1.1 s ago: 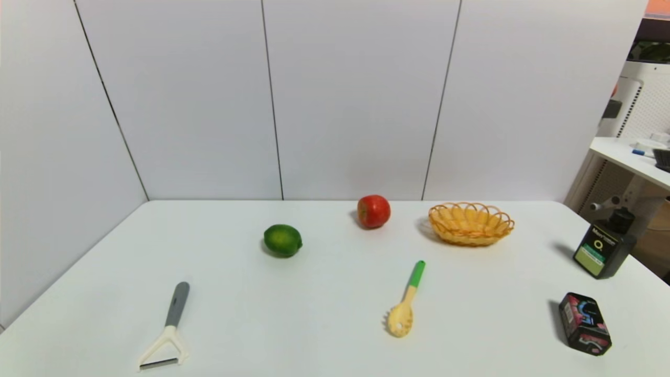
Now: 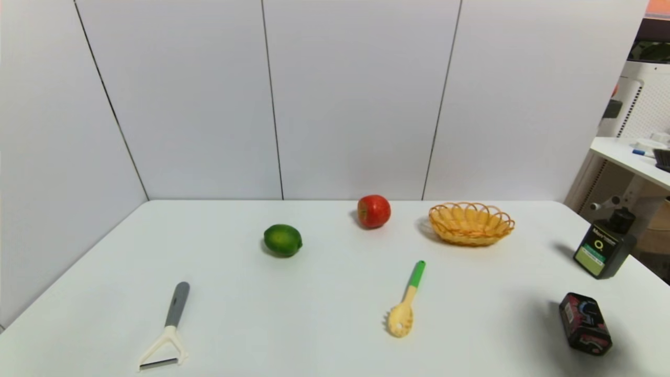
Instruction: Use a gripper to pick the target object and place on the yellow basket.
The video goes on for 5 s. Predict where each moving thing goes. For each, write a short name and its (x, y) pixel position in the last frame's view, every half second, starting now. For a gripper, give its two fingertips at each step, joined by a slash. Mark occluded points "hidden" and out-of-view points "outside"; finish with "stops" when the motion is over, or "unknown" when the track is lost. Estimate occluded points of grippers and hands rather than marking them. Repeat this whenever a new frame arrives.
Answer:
black bottle with green label: (605, 246) (605, 246) (605, 246) (605, 246) (605, 246) (607, 234) (560, 187) (514, 178) (490, 189) (481, 197) (477, 201)
black robot gripper: outside (611, 229)/(630, 222) (584, 231)/(611, 220) (579, 236)/(607, 223) (593, 236)/(607, 226) (594, 225)/(609, 216) (551, 184)/(564, 178) (507, 176)/(520, 171) (485, 189)/(496, 183) (476, 196)/(486, 190) (473, 197)/(482, 191)

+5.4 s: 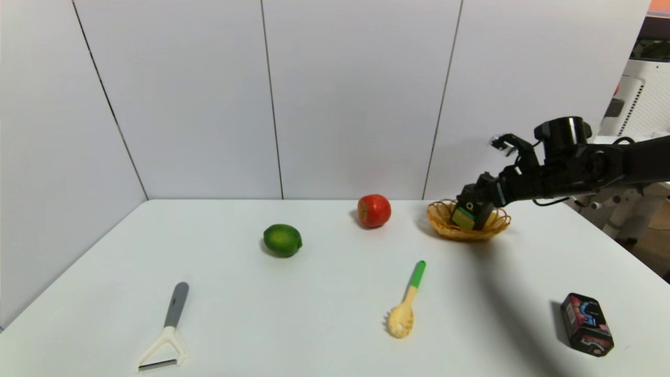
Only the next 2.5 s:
black robot gripper: (470, 198)/(478, 193) (511, 226)/(538, 216) (552, 254)/(597, 240) outside outside outside

